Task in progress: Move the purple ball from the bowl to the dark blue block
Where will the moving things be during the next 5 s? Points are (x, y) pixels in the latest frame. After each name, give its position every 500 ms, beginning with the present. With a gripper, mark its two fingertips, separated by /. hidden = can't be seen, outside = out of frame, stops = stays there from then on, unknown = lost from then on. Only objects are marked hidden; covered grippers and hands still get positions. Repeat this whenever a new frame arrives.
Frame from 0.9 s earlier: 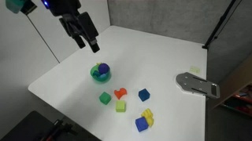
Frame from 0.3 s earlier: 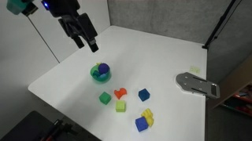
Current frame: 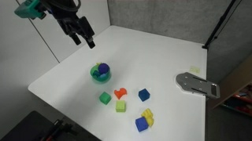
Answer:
purple ball: (104, 69) (104, 69) (104, 69) (104, 69) (104, 69) (104, 69) (103, 69) (103, 69) (103, 67) (105, 58) (117, 57)
gripper: (93, 48)/(80, 45) (93, 47)/(81, 42) (95, 51)/(84, 47) (101, 59)/(91, 55) (104, 65)/(95, 62) (105, 67)/(96, 64) (106, 69)/(98, 67) (106, 70)/(98, 68) (106, 69)/(99, 68) (106, 59)/(99, 57) (119, 58)/(112, 56)

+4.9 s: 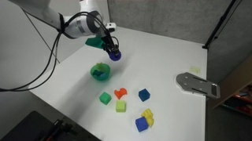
purple ball: (115, 55) (129, 70) (141, 84) (143, 87) (145, 89) stops
gripper: (117, 57)/(111, 55) (128, 71)/(122, 68) (144, 88)/(138, 83) (149, 97)/(143, 91) (147, 96)/(142, 90) (146, 92)/(140, 87) (145, 92)/(140, 87) (146, 92)/(139, 87) (146, 90)/(139, 83) (141, 80)/(134, 74) (129, 70)/(121, 64)

